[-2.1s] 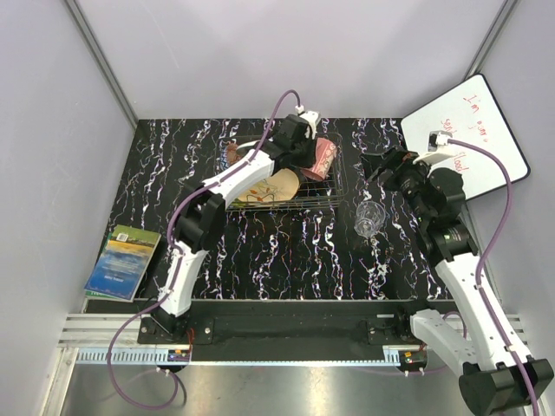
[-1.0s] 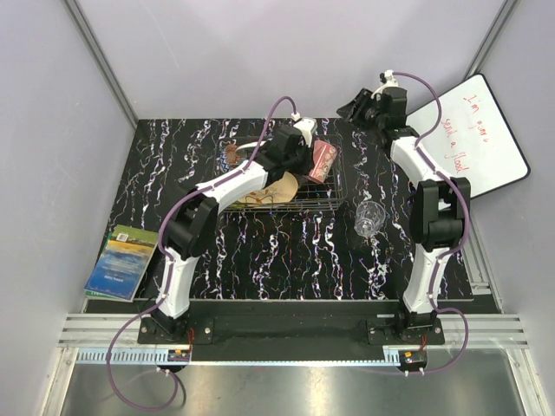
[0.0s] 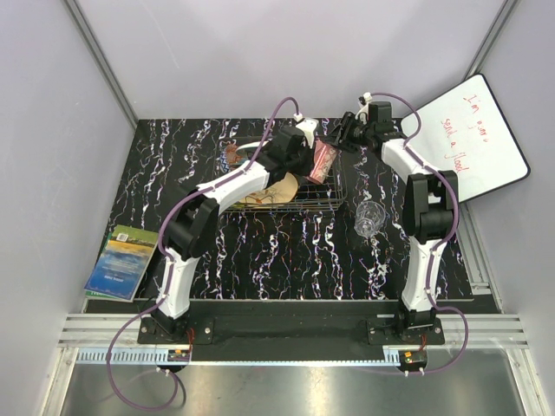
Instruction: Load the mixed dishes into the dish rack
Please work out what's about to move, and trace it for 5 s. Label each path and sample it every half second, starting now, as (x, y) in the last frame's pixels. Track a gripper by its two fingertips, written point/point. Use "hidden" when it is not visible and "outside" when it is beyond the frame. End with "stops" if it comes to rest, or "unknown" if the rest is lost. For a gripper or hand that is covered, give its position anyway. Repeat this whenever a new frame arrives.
pink patterned mug: (320, 161) (319, 163) (321, 164) (321, 164) (319, 164) (314, 169) (320, 159) (324, 148) (324, 141) (326, 132) (331, 131)
robot's left gripper: (310, 166)/(314, 167) (309, 166)/(313, 167) (314, 165)/(318, 166) (315, 164)/(319, 165) (313, 164)/(317, 165) (307, 168)/(311, 169) (317, 144)/(321, 145) (323, 146)/(327, 147) (325, 135)/(329, 136) (324, 127)/(328, 128) (327, 129)/(331, 130)
robot's right gripper: (323, 141)/(330, 145) (322, 142)/(327, 145) (315, 141)/(318, 142) (313, 140)/(321, 144) (322, 129)/(332, 133) (332, 130)/(342, 136) (334, 130)/(344, 136) (361, 124)/(366, 135) (355, 121)/(358, 132) stops

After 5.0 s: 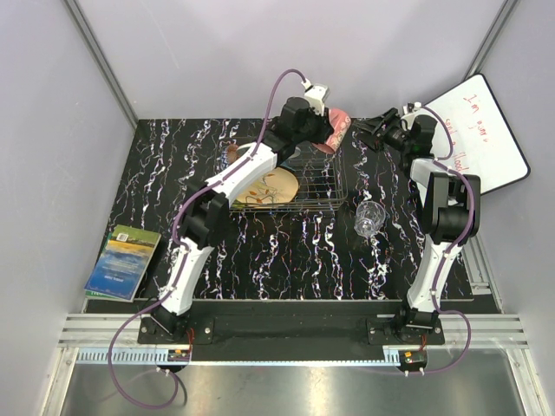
pink patterned mug: (331, 131) (330, 141) (324, 156) (323, 158) (321, 162) (320, 164) (318, 162) stops
robot's left gripper: (327, 129)/(331, 130) (319, 143)/(328, 146) (311, 163)/(323, 168) (308, 163)/(329, 171) (301, 160)/(324, 168) (297, 139)/(321, 147) (237, 118)/(262, 123) (239, 140)/(261, 145) (235, 142)/(257, 147) (236, 140)/(258, 145) (229, 133)/(253, 140)
robot's right gripper: (355, 124)/(357, 134) (355, 121)/(357, 132) (354, 122)/(356, 133) (349, 125)/(352, 138) (346, 134)/(353, 146) (340, 138)/(350, 146) (325, 139)/(332, 141) (318, 142)/(322, 143) (308, 144)/(311, 145) (305, 140)/(323, 143) (325, 167)/(350, 162)

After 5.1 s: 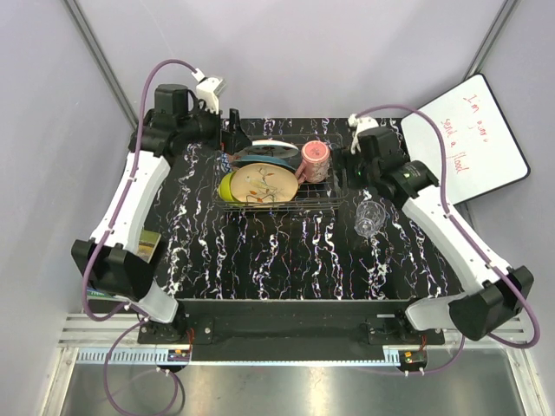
clear glass tumbler: (369, 219) (369, 219) (369, 220) (361, 216) (324, 138) (295, 129) (295, 126) (292, 123) (292, 125) (319, 170) (320, 177)
robot's left gripper: (227, 134)/(251, 143) (217, 147)/(242, 159) (218, 154)/(243, 165) (215, 146)/(241, 157) (248, 108)/(254, 110) (264, 114)/(262, 111) (277, 124)/(280, 123) (289, 126)/(293, 126) (281, 124)/(294, 132) (307, 162)/(319, 176) (307, 170)/(318, 185)
robot's right gripper: (334, 180)/(359, 175) (357, 228)/(376, 225) (355, 223)/(367, 222) (350, 217)/(350, 217) (328, 137)/(328, 137) (305, 128)/(305, 128) (307, 126)/(307, 126) (302, 121)/(302, 121) (320, 143)/(320, 143) (380, 161)/(403, 166) (379, 177)/(403, 185)

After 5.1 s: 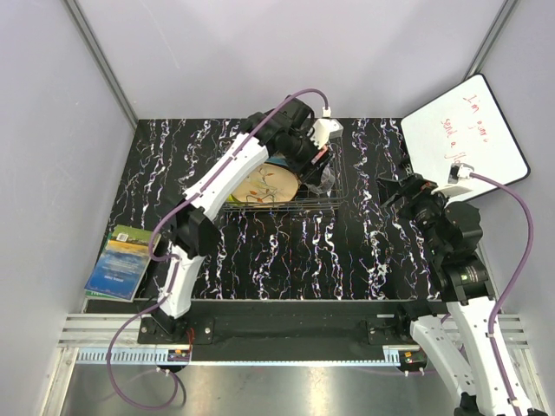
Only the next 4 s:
pink patterned mug: hidden hidden (314, 162) (315, 165) (320, 174) (322, 180) stops
clear glass tumbler: (320, 178) (319, 182) (317, 189) (316, 194) (315, 204) (315, 210) stops
wire dish rack: (282, 172) (282, 172) (282, 173) (283, 176) (285, 182) stops
beige floral plate: (265, 184) (265, 184) (265, 184) (264, 187) (263, 193) (263, 197) stops
white plate: (266, 151) (266, 151) (266, 151) (268, 153) (272, 159) (274, 162) hidden hidden hidden
blue plate: (264, 166) (264, 166) (264, 166) (264, 168) (267, 174) stops
robot's left gripper: (308, 169)/(319, 184) (310, 170)/(321, 184) (308, 183)/(319, 198) (309, 184)/(317, 201) (309, 200)/(312, 218) (311, 204)/(315, 222) (309, 198)/(315, 224) (307, 197)/(315, 223) (285, 138)/(302, 171)
robot's right gripper: (379, 178)/(403, 186) (379, 183)/(404, 190) (378, 185)/(403, 192) (376, 185)/(402, 192) (376, 187)/(400, 193) (375, 188)/(400, 195) (374, 190)/(398, 196) (374, 190)/(399, 196) (366, 190)/(392, 198)

